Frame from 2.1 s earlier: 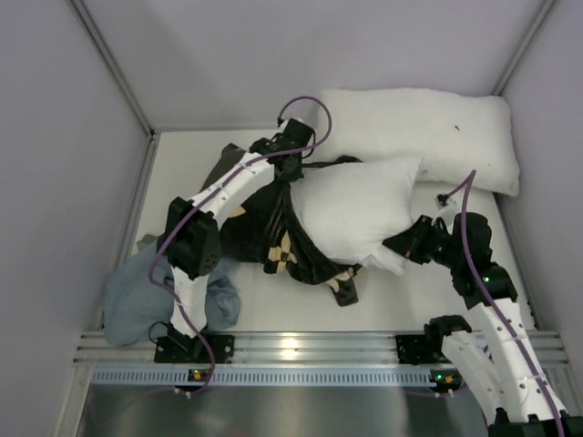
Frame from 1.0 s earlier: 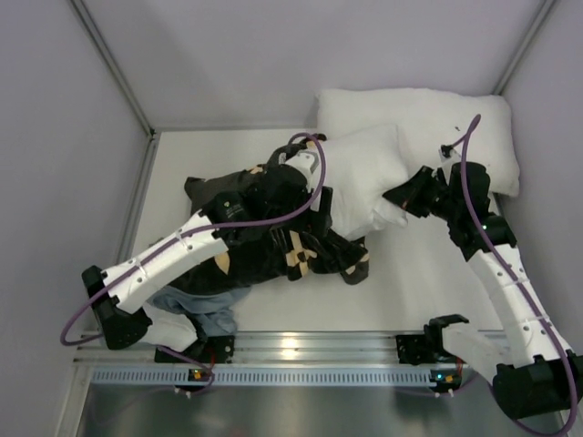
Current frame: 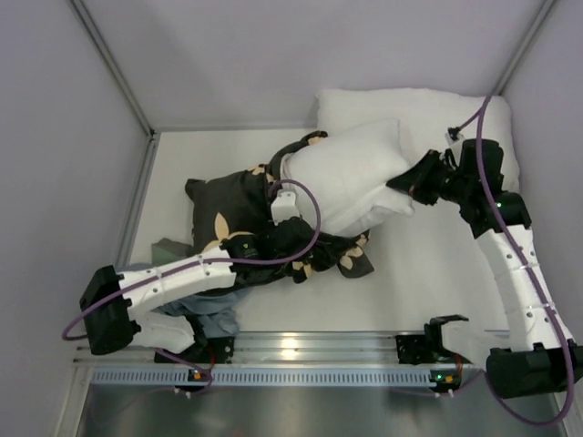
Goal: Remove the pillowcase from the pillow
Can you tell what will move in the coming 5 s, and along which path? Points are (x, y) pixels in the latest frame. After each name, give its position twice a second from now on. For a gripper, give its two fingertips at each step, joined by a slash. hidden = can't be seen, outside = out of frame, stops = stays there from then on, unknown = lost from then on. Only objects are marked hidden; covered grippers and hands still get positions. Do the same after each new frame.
white pillow with tag: (323, 191) (330, 218) (335, 217) (333, 217) (335, 218) (319, 218) (307, 222) (304, 232) (318, 230) (351, 217) (383, 210)
black floral pillowcase: (259, 219) (242, 209) (249, 215) (252, 220) (252, 222) (230, 228) (212, 233) (209, 236) (226, 235) (262, 230) (286, 224)
blue cloth: (173, 295) (160, 285) (161, 285) (147, 296) (146, 297) (140, 305) (143, 297) (143, 296) (155, 293) (179, 286) (201, 279)
robot's left gripper: (303, 241)/(303, 241) (273, 261)/(273, 261) (274, 234)/(307, 240) (286, 138)/(320, 142) (299, 169)/(310, 172) (273, 166)/(274, 166) (261, 187)/(262, 187) (263, 192)/(263, 192) (255, 182)/(256, 182) (244, 171)/(245, 171) (232, 184)/(262, 175)
robot's right gripper: (392, 181)/(393, 181) (549, 95)/(549, 95) (411, 143)/(425, 155) (394, 168)/(414, 179) (391, 175)/(412, 185) (384, 183)/(406, 191) (367, 173)/(389, 175) (359, 170)/(368, 171) (369, 175)/(369, 175) (443, 142)/(443, 142) (475, 139)/(475, 139)

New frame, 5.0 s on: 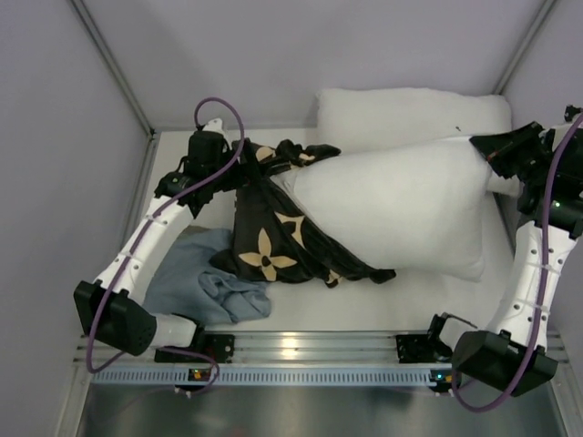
white pillow with tag: (383, 210) (383, 213) (395, 202) (397, 198) (395, 196) (395, 196) (389, 196) (380, 188) (396, 189) (407, 192) (403, 192)
black floral pillowcase: (286, 224) (286, 235) (295, 225) (297, 221) (297, 220) (295, 220) (285, 215) (256, 198) (248, 191) (242, 189) (221, 193)
blue cloth: (200, 279) (202, 290) (212, 285) (214, 283) (214, 283) (214, 283) (215, 284) (202, 285) (198, 287) stops
robot's left gripper: (232, 181)/(262, 172) (237, 207)/(263, 194) (218, 159)/(242, 142) (240, 174)/(261, 156) (248, 166)/(266, 146) (255, 162)/(270, 144) (247, 154)/(247, 154) (151, 146)/(151, 146) (112, 157)/(112, 157) (66, 150)/(66, 150) (10, 171)/(10, 171)
robot's right gripper: (475, 139)/(475, 139) (470, 141)/(470, 141) (472, 124)/(472, 124) (467, 120)/(467, 120) (461, 120)/(461, 120) (461, 120)/(461, 120) (464, 122)/(464, 122) (467, 124)/(467, 124) (493, 133)/(493, 133) (506, 137)/(506, 138) (503, 136)/(503, 136)

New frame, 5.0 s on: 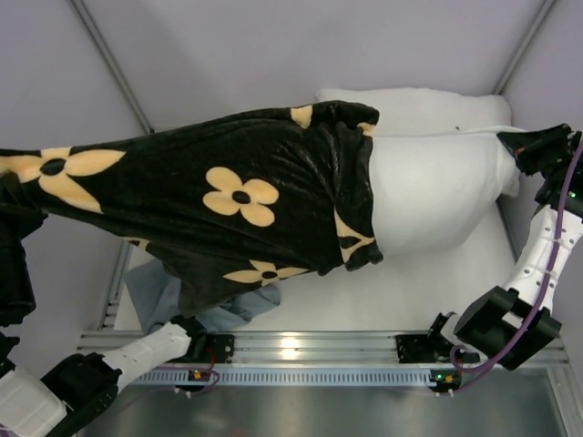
white pillow with tag: (403, 192) (395, 196) (399, 207) (414, 218) (402, 217) (399, 220) (400, 220) (400, 219) (395, 214) (387, 209) (387, 209)
black floral pillowcase: (220, 194) (203, 211) (191, 235) (176, 279) (229, 276) (232, 274) (234, 282) (239, 282) (231, 264) (219, 244) (220, 241)
blue cloth: (198, 287) (198, 287) (198, 287) (213, 272) (209, 269) (208, 270) (204, 271) (201, 267) (185, 260) (161, 255) (159, 255)
robot's left gripper: (5, 173)/(5, 173) outside outside outside (258, 132)/(258, 132) (247, 155)/(247, 155) (272, 241)/(272, 241) (275, 274)/(275, 273) (258, 240)/(258, 239) (214, 210)/(215, 209) (242, 161)/(257, 156)
robot's right gripper: (503, 136)/(503, 136) (499, 135)/(499, 135) (509, 137)/(509, 137) (528, 141)/(528, 141) (491, 134)/(491, 134) (497, 146)/(497, 146) (500, 148)/(500, 148) (500, 147)/(500, 147) (505, 158)/(505, 158) (501, 172)/(501, 172) (499, 170)/(499, 171)

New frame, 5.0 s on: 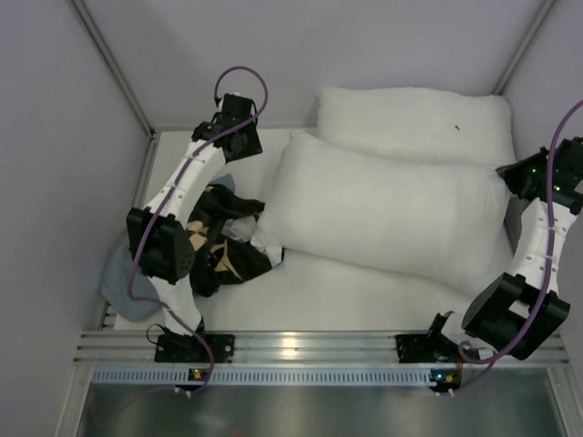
white pillow with tag: (387, 209) (392, 212) (399, 217) (394, 213) (384, 205) (398, 211) (428, 228) (443, 239) stops
black floral pillowcase: (220, 241) (202, 240) (206, 241) (204, 240) (204, 242) (205, 241) (210, 240) stops
robot's left gripper: (241, 157)/(256, 153) (281, 185)/(281, 185) (322, 182)/(322, 182) (324, 199)/(332, 201) (245, 156)/(260, 154) (284, 177)/(288, 177) (329, 220)/(329, 220) (328, 194)/(332, 195) (275, 186)/(296, 187) (248, 207)/(275, 204) (271, 235)/(290, 231)
robot's right gripper: (499, 170)/(499, 170) (500, 169)/(500, 170) (506, 168)/(506, 168) (470, 143)/(494, 164) (451, 109)/(482, 126) (459, 107)/(490, 124) (392, 162)/(418, 174) (425, 162)/(454, 178) (417, 162)/(447, 177) (423, 167)/(457, 180) (418, 200)/(451, 212)

